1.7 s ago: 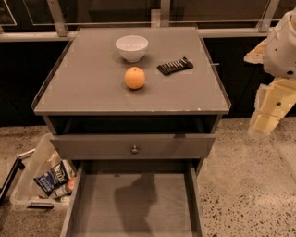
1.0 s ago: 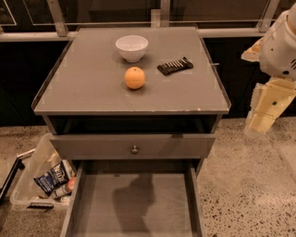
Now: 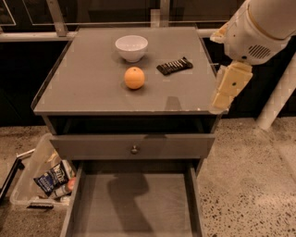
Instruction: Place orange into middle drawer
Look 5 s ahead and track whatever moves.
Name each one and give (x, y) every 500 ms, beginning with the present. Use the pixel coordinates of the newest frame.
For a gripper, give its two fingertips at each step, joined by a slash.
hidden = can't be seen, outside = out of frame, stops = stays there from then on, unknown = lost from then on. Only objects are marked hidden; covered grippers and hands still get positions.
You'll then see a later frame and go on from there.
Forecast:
robot gripper with cream fingers: (216, 111)/(211, 37) (209, 105)/(205, 36) (196, 105)/(194, 37) (174, 102)/(173, 39) (159, 99)/(159, 41) (149, 98)/(150, 46) (141, 98)/(143, 51) (135, 99)/(139, 57) (132, 97)/(135, 62) (130, 91)/(132, 70) (130, 90)/(132, 71)

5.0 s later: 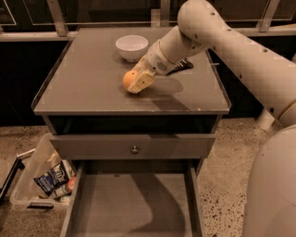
orange: (133, 81) (136, 80) (142, 78) (151, 77) (161, 87) (169, 106) (177, 132) (179, 144) (175, 151) (169, 161) (164, 172)
robot gripper with cream fingers: (130, 90)/(132, 71) (133, 90)/(134, 70) (140, 88)/(142, 67) (149, 88)/(151, 65) (158, 100)/(160, 73) (166, 121)/(168, 91) (172, 146)/(175, 117) (174, 157)/(179, 129) (169, 164)/(174, 137) (163, 174)/(168, 148) (158, 183)/(165, 159)

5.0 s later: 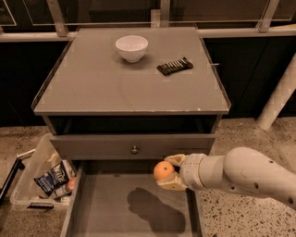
orange: (164, 172) (162, 178) (160, 185) (157, 189) (154, 191) (149, 193) (145, 194) (143, 196) stops
robot gripper with cream fingers: (158, 183)/(165, 159) (156, 189)/(163, 166) (154, 195)/(161, 174) (152, 198)/(159, 177) (148, 201)/(156, 180) (144, 202)/(152, 182) (140, 204)/(148, 184) (138, 206)/(146, 187) stops

